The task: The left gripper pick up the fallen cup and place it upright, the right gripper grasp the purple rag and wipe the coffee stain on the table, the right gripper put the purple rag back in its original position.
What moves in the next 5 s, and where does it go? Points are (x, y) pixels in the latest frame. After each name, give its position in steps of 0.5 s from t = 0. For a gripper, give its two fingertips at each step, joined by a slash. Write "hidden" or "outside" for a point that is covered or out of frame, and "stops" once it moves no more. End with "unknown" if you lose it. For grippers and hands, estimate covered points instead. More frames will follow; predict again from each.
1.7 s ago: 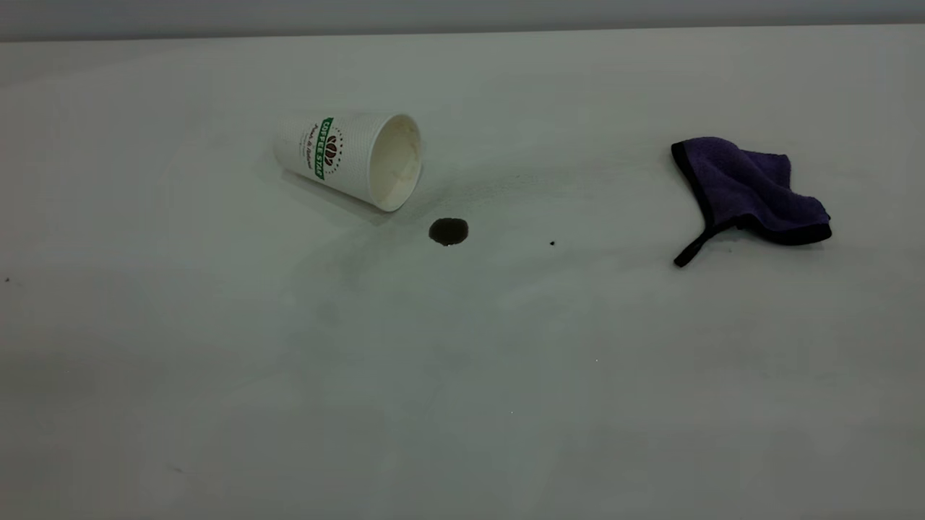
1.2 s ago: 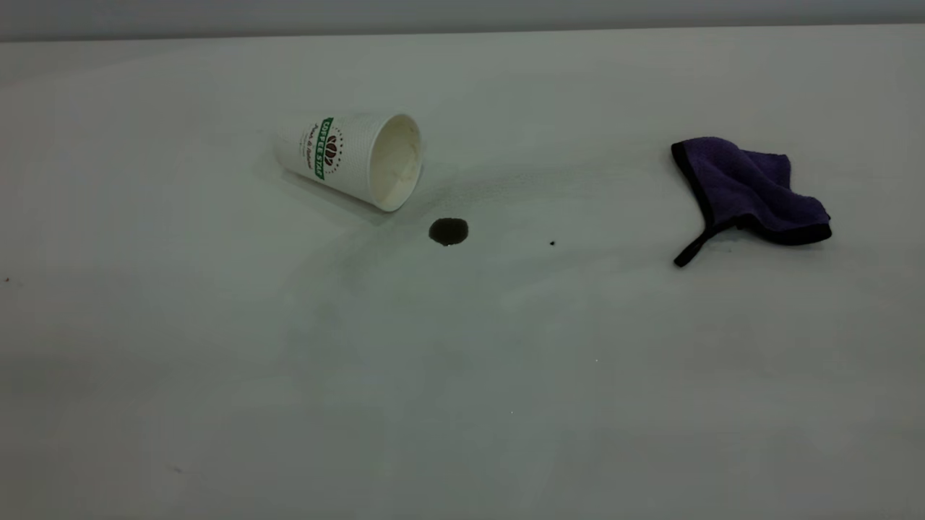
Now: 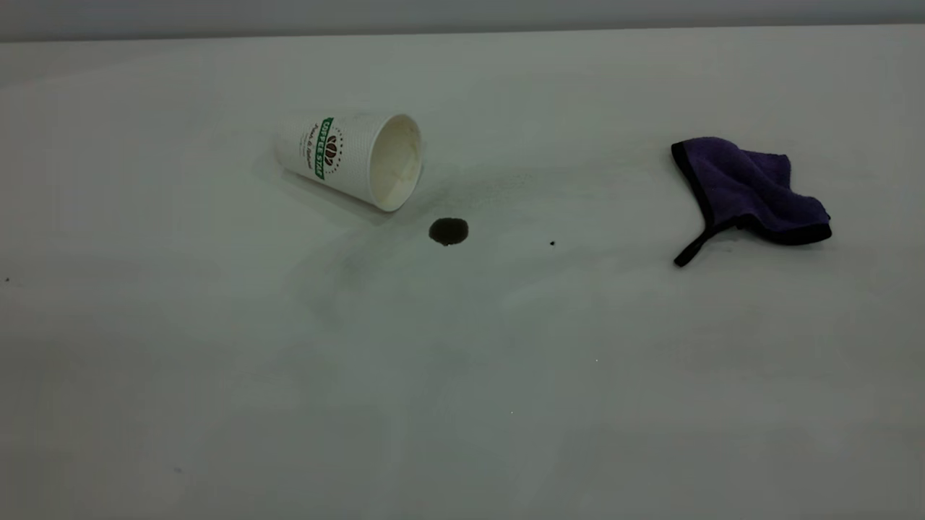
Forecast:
white paper coffee cup: (351, 159) (351, 159) (351, 159) (351, 159) (351, 159) (347, 152) (348, 98) (354, 21) (347, 68) (350, 100) (350, 100)
robot's left gripper: outside outside outside outside/(349, 52) (381, 57)/(429, 118) (354, 88)/(385, 143) (352, 43)/(353, 45) outside (310, 47)/(314, 47) (307, 41)/(345, 44) outside

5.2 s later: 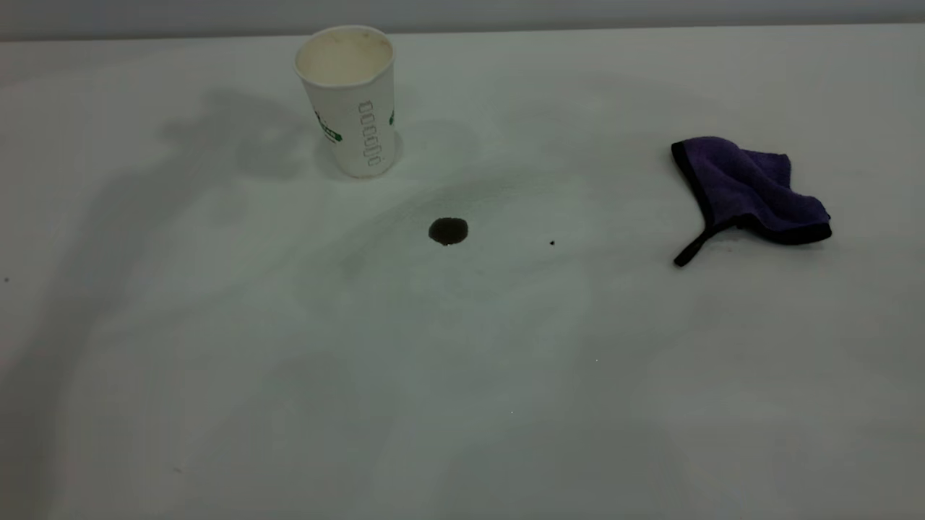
robot's right gripper: outside outside outside outside outside outside outside outside outside (886, 37)/outside (745, 145)/(798, 131)

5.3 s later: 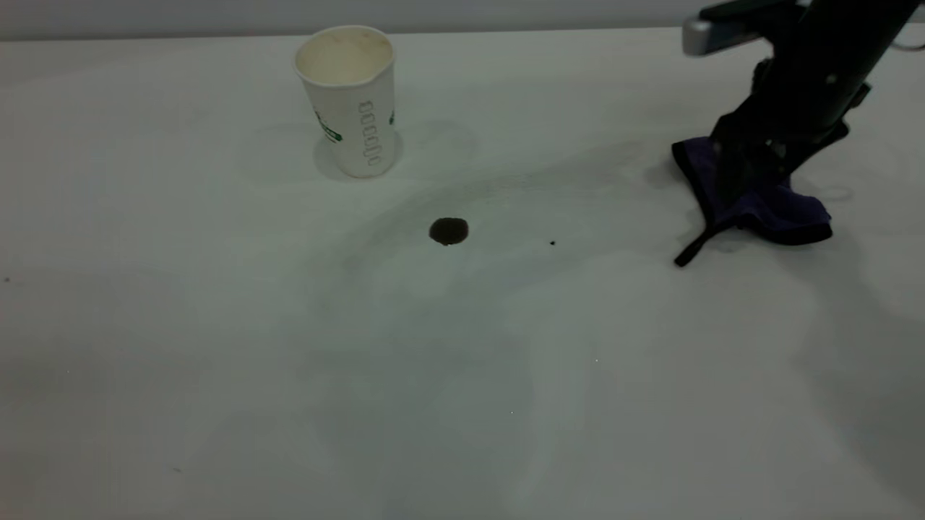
purple rag with black trim: (750, 192) (752, 187) (681, 198) (505, 217) (384, 242) (437, 224) (601, 192) (776, 184) stops
robot's right gripper: (728, 185)/(774, 166) (727, 190)/(768, 168) (703, 190)/(706, 189) (479, 206)/(481, 205) (358, 204)/(361, 203) (404, 216)/(407, 215) (643, 181)/(646, 181) (781, 124)/(842, 120) outside outside outside

